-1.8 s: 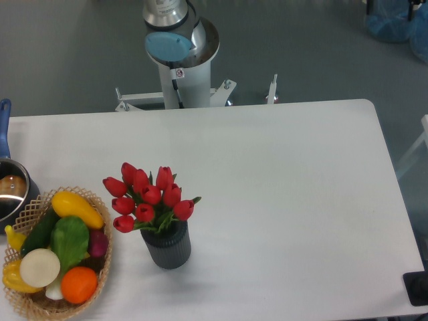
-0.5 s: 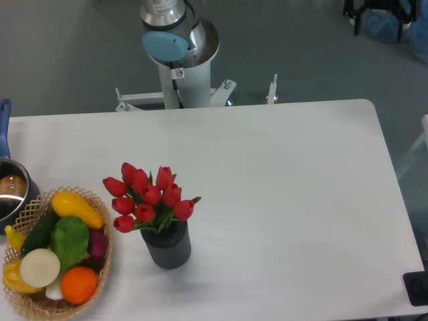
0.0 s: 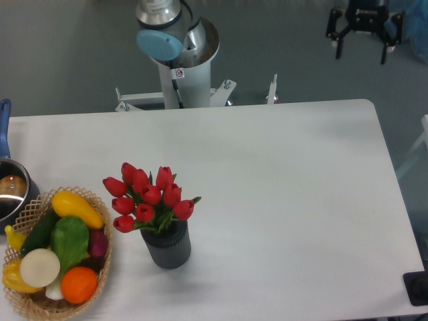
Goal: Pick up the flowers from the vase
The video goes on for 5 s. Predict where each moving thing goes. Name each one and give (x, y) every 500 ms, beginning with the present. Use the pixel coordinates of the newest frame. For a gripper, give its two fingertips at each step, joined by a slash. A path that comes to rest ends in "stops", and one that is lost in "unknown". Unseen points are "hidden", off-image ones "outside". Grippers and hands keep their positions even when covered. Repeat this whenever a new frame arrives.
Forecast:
gripper: (381, 63)/(338, 58) (349, 93)/(306, 85) (307, 123)/(267, 109) (271, 149)/(235, 129) (250, 174)/(218, 151) (230, 203)/(199, 178) (199, 209)/(171, 180) (182, 216)/(156, 185) (178, 222)/(153, 190) (171, 228)/(146, 194) (169, 233)/(146, 201)

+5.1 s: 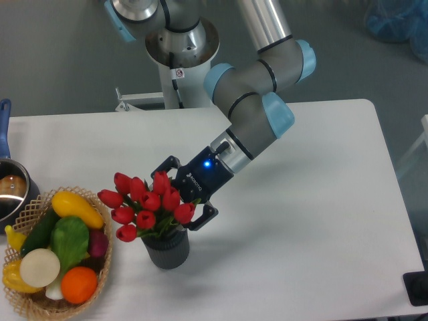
red tulip bouquet: (149, 209) (146, 207) (145, 206) (142, 198) (139, 184) (138, 170) (145, 146) (141, 127) (161, 111) (213, 97) (285, 96)
gripper: (168, 233)/(147, 203) (160, 227)/(147, 209) (159, 223)/(150, 211) (155, 216)/(145, 203) (150, 204)/(140, 191) (147, 191)/(136, 177) (158, 172)/(145, 158) (152, 154)/(140, 140) (147, 136)/(133, 121) (214, 123)/(197, 110) (309, 110)/(288, 101)

